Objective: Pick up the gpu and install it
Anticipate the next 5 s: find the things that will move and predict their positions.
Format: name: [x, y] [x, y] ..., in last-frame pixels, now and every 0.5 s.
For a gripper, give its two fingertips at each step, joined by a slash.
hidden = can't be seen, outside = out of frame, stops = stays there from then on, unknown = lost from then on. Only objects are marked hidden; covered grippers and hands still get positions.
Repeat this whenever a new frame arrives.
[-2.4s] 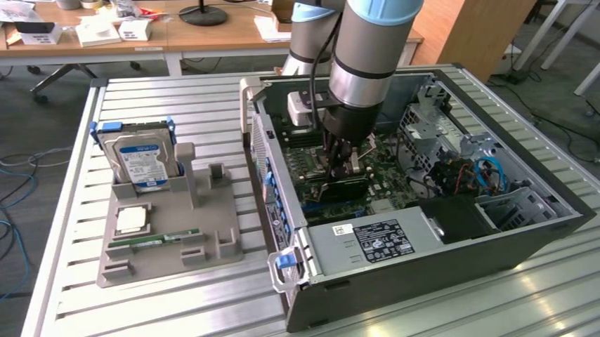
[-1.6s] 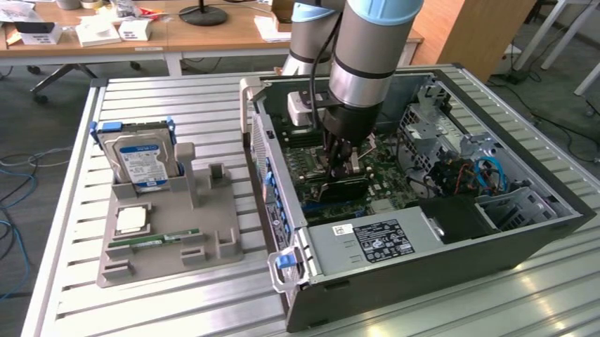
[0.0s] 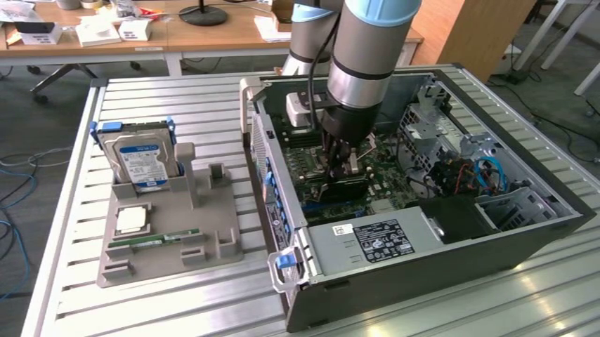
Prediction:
gripper: [330, 178]/[330, 178] [330, 178]/[330, 178] [331, 176]/[331, 176] [331, 175]/[331, 175] [330, 175]/[331, 175] [326, 174]/[326, 175] [320, 175]/[320, 175] [315, 175]/[315, 175] [310, 175]/[310, 176] stops

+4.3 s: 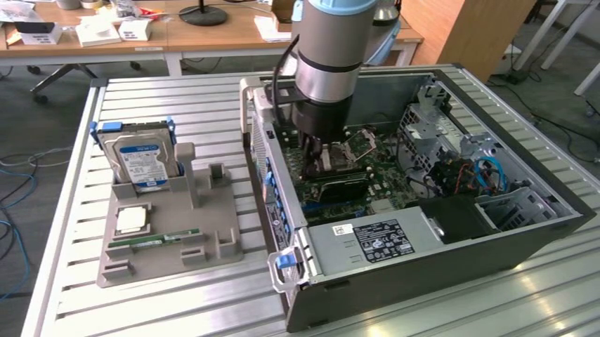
gripper: [309, 175]/[309, 176] [308, 175]/[308, 176] [308, 175]/[308, 176] [308, 174]/[308, 174] [309, 171]/[309, 171] [309, 169]/[309, 170] [307, 170]/[307, 170] [303, 170]/[303, 171] [302, 171]/[302, 172] [300, 172]/[300, 172] [296, 172]/[296, 173]

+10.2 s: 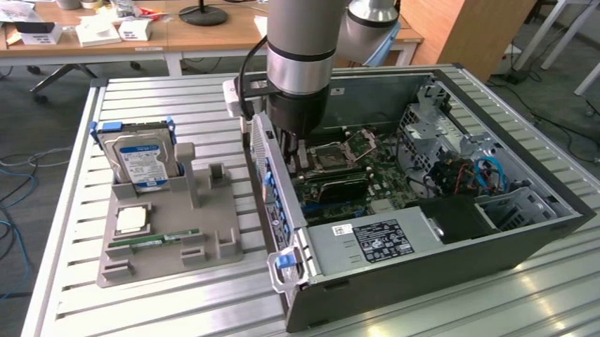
gripper: [289, 173]/[289, 174] [289, 174]/[289, 174] [288, 174]/[288, 174] [288, 174]/[288, 175] [288, 175]/[288, 176] [288, 176]/[288, 176] [289, 176]/[289, 176] [292, 176]/[292, 176] [296, 175]/[296, 175] [302, 174]/[302, 174] [309, 173]/[309, 173]

